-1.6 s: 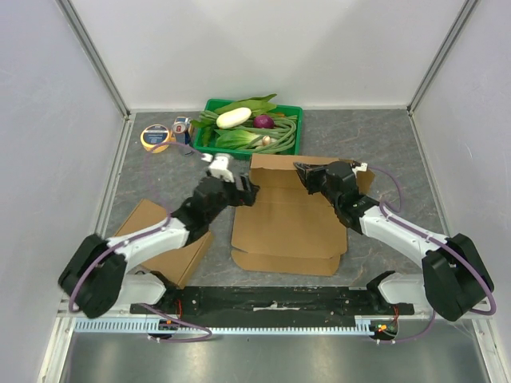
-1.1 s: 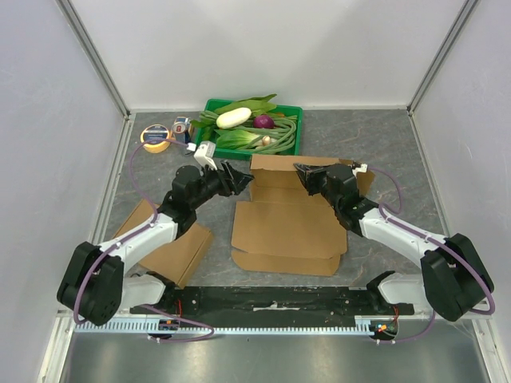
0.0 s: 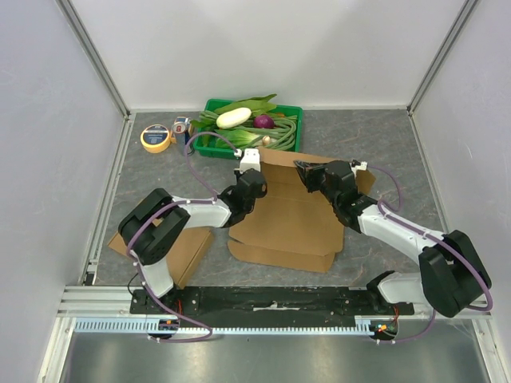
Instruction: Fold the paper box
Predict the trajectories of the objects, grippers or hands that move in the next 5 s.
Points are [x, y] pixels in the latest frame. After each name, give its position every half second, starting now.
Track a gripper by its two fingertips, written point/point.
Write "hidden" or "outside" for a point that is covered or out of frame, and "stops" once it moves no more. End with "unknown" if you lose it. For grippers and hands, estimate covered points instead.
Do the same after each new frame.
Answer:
brown cardboard box: [294, 209] [290, 210] [287, 212] [287, 213] [287, 214] [288, 213] [290, 211] [290, 210] [289, 211] [285, 215] [283, 217]
robot's left gripper: [254, 176]/[254, 176] [235, 190]/[253, 190] [234, 163]/[249, 158] [239, 165]/[251, 160] [239, 168]/[252, 163] [239, 169]/[252, 164] [234, 168]/[250, 164] [230, 182]/[249, 185] [238, 178]/[247, 179] [241, 176]/[241, 176] [240, 176]/[240, 176]
robot's right gripper: [295, 164]/[295, 164] [291, 163]/[291, 163] [286, 165]/[289, 172] [309, 177]/[331, 180] [327, 172]/[349, 170] [311, 164]/[330, 165] [313, 153]/[335, 153] [322, 158]/[345, 156] [317, 152]/[337, 151] [311, 151]/[328, 153] [314, 158]/[332, 161]

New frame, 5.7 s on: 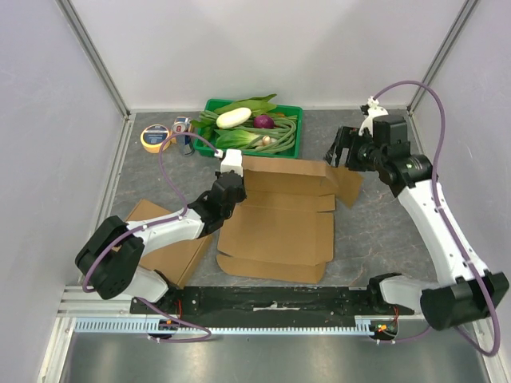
brown cardboard box: [281, 218] [281, 217] [282, 213] [283, 212] [283, 211] [283, 211] [283, 211] [283, 211] stops
robot's left gripper: [239, 177]/[239, 177] [238, 177]/[238, 177] [236, 177]/[236, 177] [236, 177]/[236, 177] [236, 178]/[236, 178] [236, 178]/[236, 178] [237, 177]/[237, 177] [236, 177]/[236, 177] [236, 177]/[238, 177] [226, 175]/[234, 175] [318, 219]/[318, 219]
robot's right gripper: [325, 157]/[348, 159] [311, 172]/[322, 178] [307, 160]/[308, 161] [332, 186]/[339, 188] [340, 198]/[340, 198] [329, 184]/[329, 184] [312, 191]/[312, 191] [324, 192]/[327, 193] [332, 218]/[332, 218] [327, 218]/[327, 218] [351, 184]/[367, 190]

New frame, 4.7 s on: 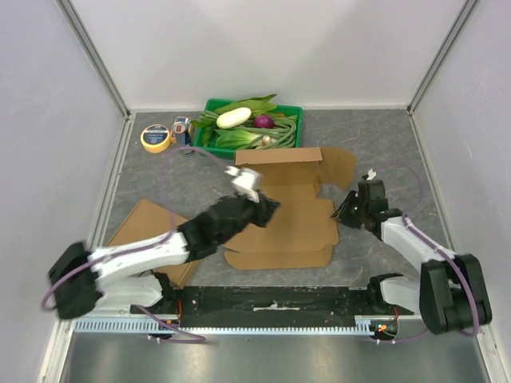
brown cardboard box: [282, 207] [282, 207] [282, 206] [281, 202] [281, 197] [279, 197] [277, 197] [275, 199] [273, 198] [271, 194] [270, 192]
robot's left gripper: [275, 200]/[278, 201] [325, 222]/[325, 222] [322, 226]/[322, 226] [324, 222]/[324, 222] [309, 220]/[321, 229] [324, 188]/[345, 200] [328, 189]/[328, 189] [311, 187]/[311, 187] [308, 186]/[308, 186] [302, 179]/[302, 179] [276, 177]/[284, 183]
robot's right gripper: [332, 216]/[335, 217] [351, 175]/[369, 178] [345, 159]/[350, 159] [342, 167]/[342, 167] [340, 173]/[340, 173] [337, 173]/[337, 173] [327, 172]/[340, 176] [319, 171]/[338, 167] [308, 177]/[329, 165] [301, 172]/[319, 157] [298, 164]/[314, 152]

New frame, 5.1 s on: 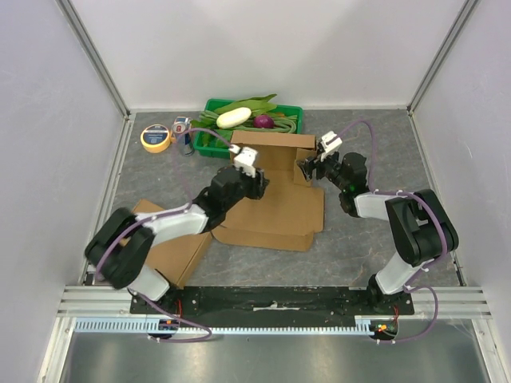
brown cardboard box: [270, 192] [270, 192] [270, 192] [272, 194] [275, 196] [280, 199] [281, 200] [281, 200] [279, 197] [274, 190] [288, 189]
robot's left gripper: [257, 174]/[268, 179] [217, 165]/[234, 164] [231, 150]/[236, 150] [234, 155]/[235, 155] [235, 159]/[235, 159] [236, 164]/[247, 164] [223, 172]/[241, 171] [236, 201]/[247, 203] [289, 242]/[299, 263] [284, 231]/[285, 235] [319, 220]/[319, 220]
robot's right gripper: [298, 162]/[313, 151] [302, 158]/[313, 151] [303, 157]/[313, 152] [311, 152]/[311, 152] [312, 154]/[313, 154] [312, 165]/[337, 161] [309, 179]/[331, 175] [330, 215]/[345, 221] [325, 222]/[325, 222] [327, 218]/[332, 224] [368, 133]/[395, 135]

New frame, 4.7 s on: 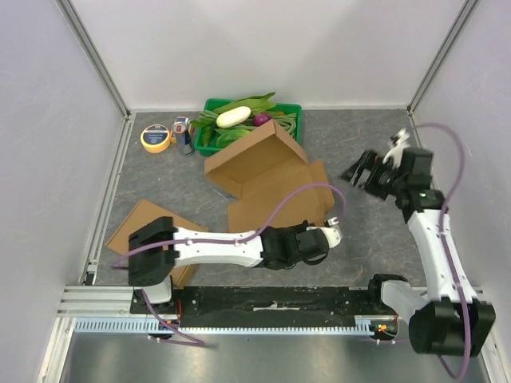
brown cardboard box: [272, 187] [304, 190] [271, 201] [251, 203] [252, 197] [258, 188] [265, 181] [267, 177] [267, 173] [268, 168] [271, 175]
robot's left gripper: [292, 231]/[292, 231] [317, 190]/[317, 190] [270, 147]/[270, 147] [239, 150]/[239, 150] [229, 155]/[232, 146] [205, 170]/[226, 167] [205, 151]/[226, 156] [212, 147]/[227, 154] [211, 134]/[219, 138] [223, 139]/[223, 139] [228, 152]/[228, 152]
robot's right gripper: [339, 176]/[358, 185] [363, 153]/[391, 155] [332, 192]/[355, 179] [307, 215]/[322, 198] [296, 191]/[296, 191] [318, 175]/[318, 175] [321, 164]/[321, 164] [321, 163]/[321, 163] [320, 160]/[320, 160] [317, 151]/[317, 151] [314, 162]/[314, 162]

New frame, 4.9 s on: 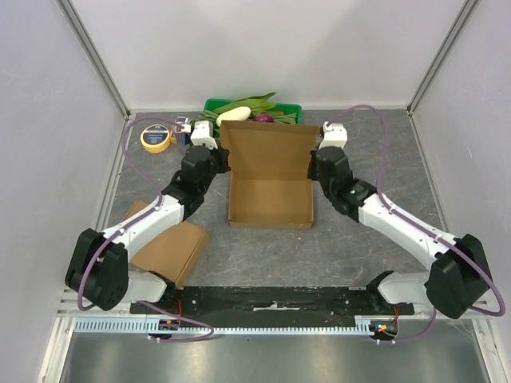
brown cardboard box: [271, 174] [275, 186] [277, 195] [275, 205] [277, 212] [279, 217] [283, 222] stops
robot's left gripper: [228, 150]/[228, 150] [232, 162]/[232, 162] [238, 173]/[238, 173] [236, 191]/[236, 191] [239, 195]/[239, 195] [227, 213]/[241, 211] [235, 205]/[247, 206] [270, 216]/[273, 216] [235, 187]/[248, 186] [225, 215]/[237, 212] [229, 228]/[238, 223]
robot's right gripper: [314, 159]/[314, 159] [318, 172]/[318, 172] [320, 182]/[320, 182] [308, 201]/[326, 201] [318, 196]/[334, 193] [244, 210]/[255, 214] [262, 219]/[275, 219] [302, 236]/[311, 236] [315, 234]/[333, 238] [333, 212]/[345, 217] [336, 210]/[346, 214]

